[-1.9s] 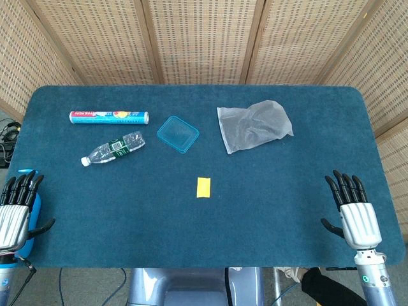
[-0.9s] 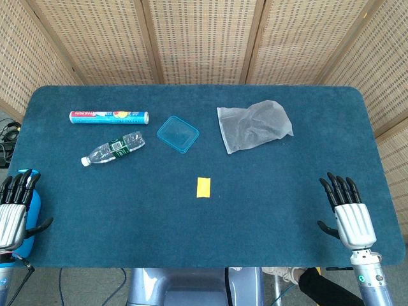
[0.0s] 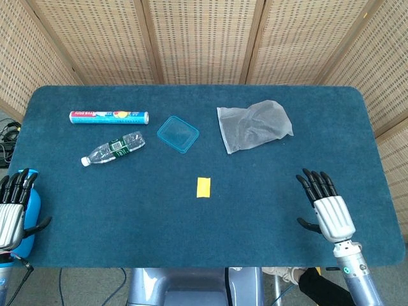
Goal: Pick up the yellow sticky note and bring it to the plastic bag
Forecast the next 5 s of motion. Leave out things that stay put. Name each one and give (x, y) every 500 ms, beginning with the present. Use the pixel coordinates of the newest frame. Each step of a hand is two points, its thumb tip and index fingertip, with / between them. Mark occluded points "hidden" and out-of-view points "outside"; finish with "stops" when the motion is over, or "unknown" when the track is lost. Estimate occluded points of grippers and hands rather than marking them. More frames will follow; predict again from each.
left robot hand: (51, 217)/(36, 174) (50, 216)/(35, 172) (48, 215)/(32, 170) (46, 214)/(29, 169) (44, 212)/(26, 168) (45, 212)/(28, 168) stops
right robot hand: (298, 219)/(296, 176) (255, 208)/(249, 165) (224, 207)/(216, 166) (210, 204)/(202, 170) (203, 204)/(195, 171) (204, 202)/(197, 170) (205, 200)/(198, 168) (203, 196)/(198, 168) (204, 184)/(197, 158) (205, 192)/(198, 164) (203, 198)/(196, 172)

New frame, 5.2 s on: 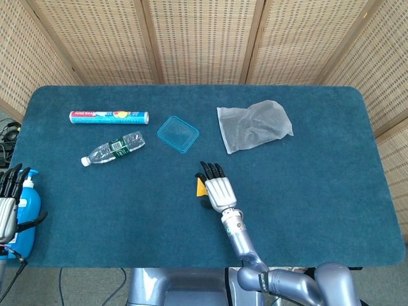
yellow sticky note: (203, 187) (203, 186) (204, 185) (204, 185) (204, 185) (204, 184) (204, 184) (203, 185) (201, 185) (199, 182) (197, 171)
right robot hand: (202, 201)/(196, 175) (204, 196)/(199, 171) (205, 193)/(203, 171) (205, 194)/(205, 184) (206, 193)/(205, 187) (206, 192)/(205, 188) (206, 191)/(205, 188) (205, 191)/(205, 189) (203, 188)/(202, 185) (201, 182)/(199, 178) (200, 170)/(198, 167)

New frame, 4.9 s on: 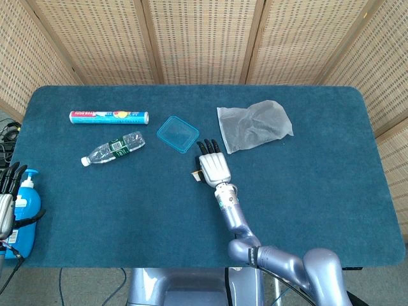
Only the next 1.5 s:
yellow sticky note: (198, 175) (195, 156) (212, 159) (235, 166)
left robot hand: (45, 210)/(27, 166) (43, 208)/(24, 164) (47, 211)/(29, 166) (51, 213)/(35, 168)
right robot hand: (200, 173)/(199, 170) (198, 157)/(196, 154) (216, 161)/(215, 158) (239, 169)/(240, 165)

